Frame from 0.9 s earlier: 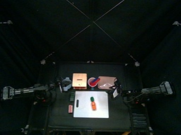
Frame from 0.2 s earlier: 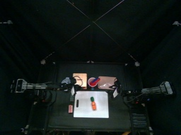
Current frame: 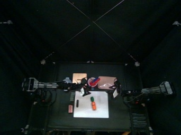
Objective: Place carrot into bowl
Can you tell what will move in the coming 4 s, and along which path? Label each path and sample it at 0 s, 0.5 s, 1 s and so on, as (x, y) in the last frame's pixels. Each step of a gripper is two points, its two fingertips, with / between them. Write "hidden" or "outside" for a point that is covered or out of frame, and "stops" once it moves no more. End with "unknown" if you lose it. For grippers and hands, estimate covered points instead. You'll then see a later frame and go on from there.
orange toy carrot: (93, 103) (93, 103) (93, 103) (93, 103) (93, 103) (93, 101) (83, 93) (69, 83) (68, 82)
robot's left gripper: (90, 90)/(92, 95) (92, 99)/(96, 99) (92, 95)/(96, 98) (91, 101)/(97, 103) (90, 106)/(96, 107) (91, 102)/(95, 103) (79, 92)/(84, 94) (65, 83)/(70, 84) (65, 82)/(70, 84)
robot's right gripper: (106, 92)/(109, 88) (107, 93)/(111, 89) (108, 93)/(111, 89) (108, 93)/(111, 89) (109, 93)/(112, 89) (109, 93)/(113, 90) (109, 94)/(113, 90) (110, 93)/(113, 89) (109, 91)/(113, 89)

